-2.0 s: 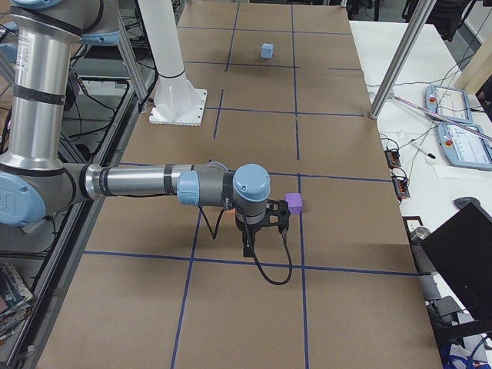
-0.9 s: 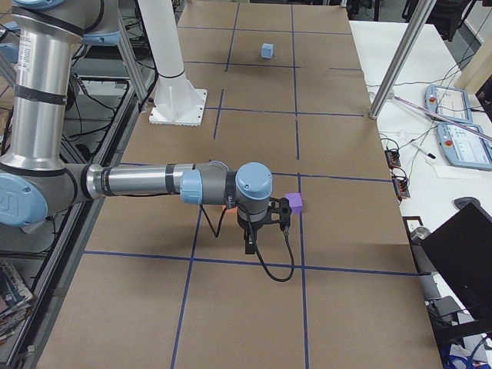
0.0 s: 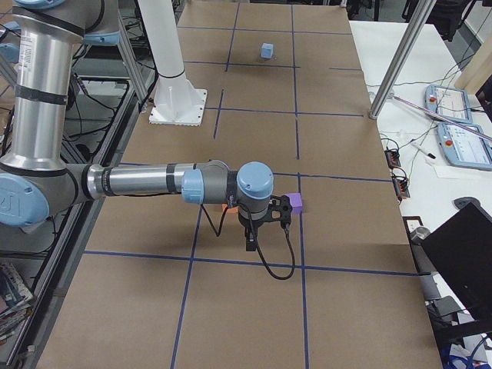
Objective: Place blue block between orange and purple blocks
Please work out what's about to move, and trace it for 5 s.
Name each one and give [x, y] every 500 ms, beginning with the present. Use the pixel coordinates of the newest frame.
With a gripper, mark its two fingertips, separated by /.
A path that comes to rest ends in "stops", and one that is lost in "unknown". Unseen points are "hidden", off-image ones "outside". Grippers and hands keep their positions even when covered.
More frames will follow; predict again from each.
light blue block: [267, 51] [267, 51] [267, 51] [267, 51] [267, 51] [267, 54] [268, 60] [268, 65] [263, 81] [264, 93] [264, 102]
robot's left gripper: outside outside [276, 7]/[271, 13] [274, 27]/[273, 35] [273, 41]/[270, 49] [272, 47]/[268, 54] [270, 49]/[267, 56] [271, 62]/[271, 65] [266, 80]/[265, 84] [265, 89]/[264, 94] [267, 101]/[267, 106]
robot's right gripper: [251, 219]/[251, 245] [249, 220]/[249, 246] [249, 218]/[250, 244] [249, 216]/[250, 242] [248, 214]/[249, 240] [248, 212]/[249, 238] [248, 212]/[249, 237] [248, 209]/[250, 234] stops

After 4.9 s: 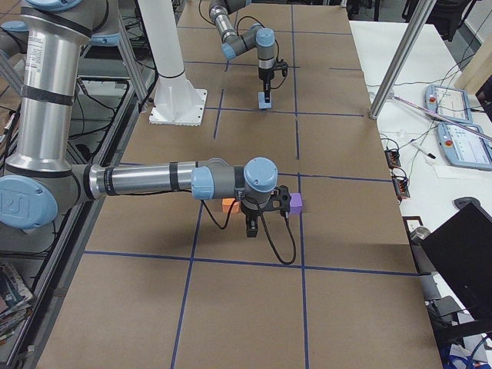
light blue block: [264, 101] [264, 104] [264, 106] [264, 106] [264, 106] [264, 106] [264, 106] [265, 107] [267, 112] [268, 116] [270, 127]
robot's left gripper: [267, 98]/[267, 103] [266, 104]/[266, 110] [268, 98]/[268, 108] [275, 73]/[275, 79] [279, 41]/[278, 46] [281, 21]/[277, 27] stops
robot's right gripper: [249, 206]/[250, 231] [249, 206]/[250, 231] [252, 190]/[252, 214] [267, 143]/[265, 163] [266, 106]/[263, 122] [267, 92]/[263, 105] [267, 89]/[266, 101] [266, 97]/[268, 107] [263, 103]/[266, 111] [266, 108]/[267, 114] [269, 126]/[271, 134]

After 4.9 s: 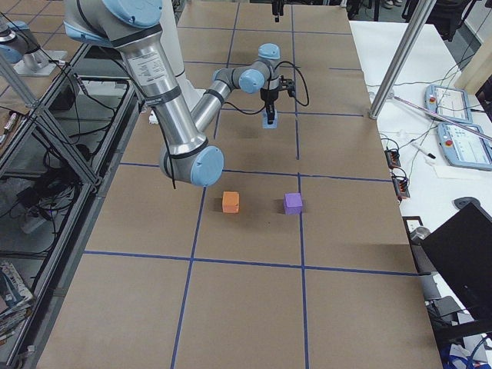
light blue block: [270, 120] [269, 146] [268, 172] [267, 195] [266, 198] [265, 200] stops
robot's left gripper: [281, 19]/[277, 25] [281, 18]/[277, 24] [281, 18]/[277, 24] [281, 18]/[277, 24] [281, 18]/[277, 23] [281, 17]/[277, 23] [280, 16]/[276, 22] [280, 16]/[276, 22] [281, 14]/[276, 21] [285, 3]/[279, 11] outside/[277, 1]
robot's right gripper: [269, 118]/[270, 125] [268, 157]/[270, 165] [265, 184]/[266, 193] [266, 192]/[267, 201] [267, 196]/[268, 205] [267, 196]/[268, 205] [267, 191]/[269, 206] [268, 178]/[269, 196] [269, 174]/[268, 195] [269, 196]/[270, 220] [266, 207]/[268, 232]

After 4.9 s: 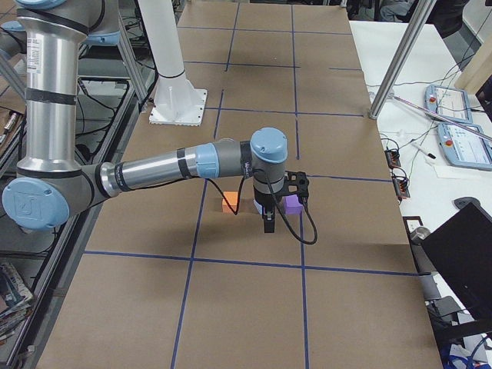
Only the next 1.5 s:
robot's right gripper: [267, 205]/[269, 230] [264, 210]/[265, 235] [264, 216]/[265, 243] [264, 217]/[265, 244]

